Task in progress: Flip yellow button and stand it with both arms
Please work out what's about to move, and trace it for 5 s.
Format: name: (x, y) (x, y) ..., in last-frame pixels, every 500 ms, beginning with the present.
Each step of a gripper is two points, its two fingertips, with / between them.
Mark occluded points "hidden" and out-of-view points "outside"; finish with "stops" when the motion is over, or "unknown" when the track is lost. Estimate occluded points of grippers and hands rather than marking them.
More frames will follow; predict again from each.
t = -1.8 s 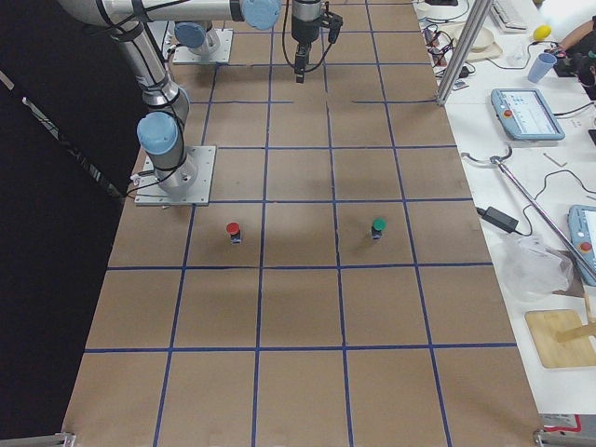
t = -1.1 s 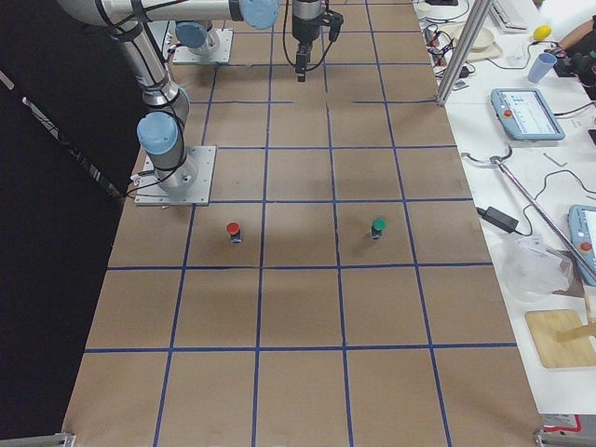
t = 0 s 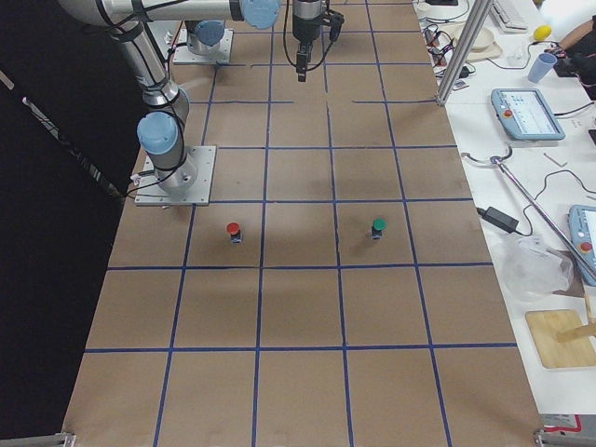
robot's left gripper: outside outside outside outside/(298, 4) outside/(297, 5) outside/(297, 3) outside/(298, 4) outside/(298, 5) outside/(298, 5) (306, 1)/(300, 5) outside/(302, 1)

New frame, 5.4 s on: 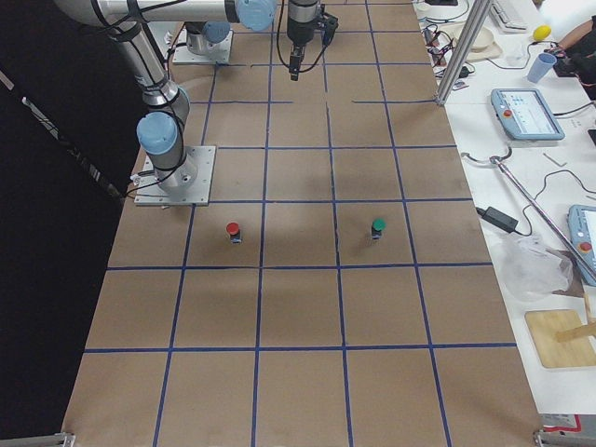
robot's left gripper: (301, 2)/(297, 3) (303, 14)/(300, 13) (301, 10)/(301, 5) (297, 1)/outside (300, 1)/outside outside stops
robot's right gripper: (301, 60)/(295, 80) (310, 54)/(293, 74) (312, 42)/(290, 60) (323, 33)/(297, 46) (321, 26)/(294, 33) (318, 16)/(289, 21) (310, 8)/(282, 13) (314, 3)/(286, 6) (313, 2)/(285, 5) (307, 2)/(291, 4) (306, 2)/(294, 4)

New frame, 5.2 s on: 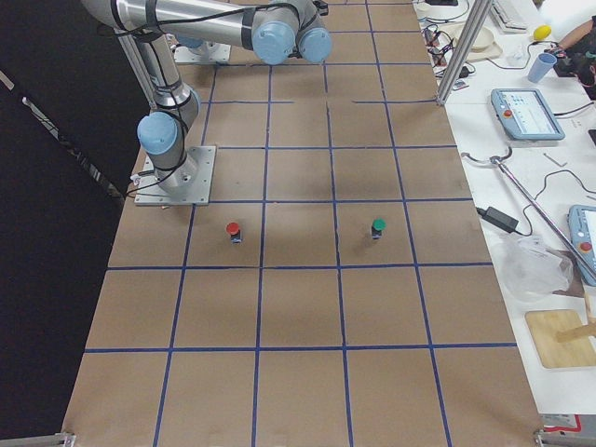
yellow push button: hidden hidden hidden hidden hidden (315, 179) (314, 192) (313, 210) (312, 225) stops
robot's left gripper: outside outside (305, 1)/outside (313, 9)/outside (316, 3)/(323, 2) outside outside stops
robot's right gripper: (307, 2)/(294, 3) (308, 2)/(295, 4) (308, 25)/(296, 28) (304, 71)/(294, 79) (307, 112)/(304, 123) (318, 159)/(319, 170) (320, 194)/(323, 205) (318, 211)/(321, 221) (315, 217)/(318, 227) stops

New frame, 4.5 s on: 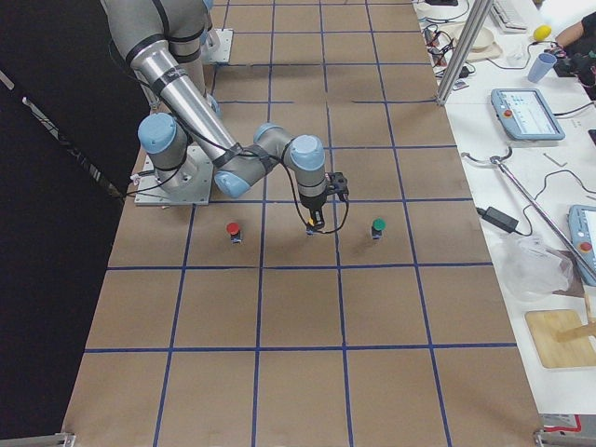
robot's right gripper: (315, 218)/(318, 228) (314, 217)/(316, 227) (314, 218)/(316, 228) (314, 219)/(317, 230) (313, 213)/(318, 233) (311, 197)/(315, 221) (309, 141)/(305, 164) (305, 89)/(301, 108) (295, 66)/(290, 84) stops

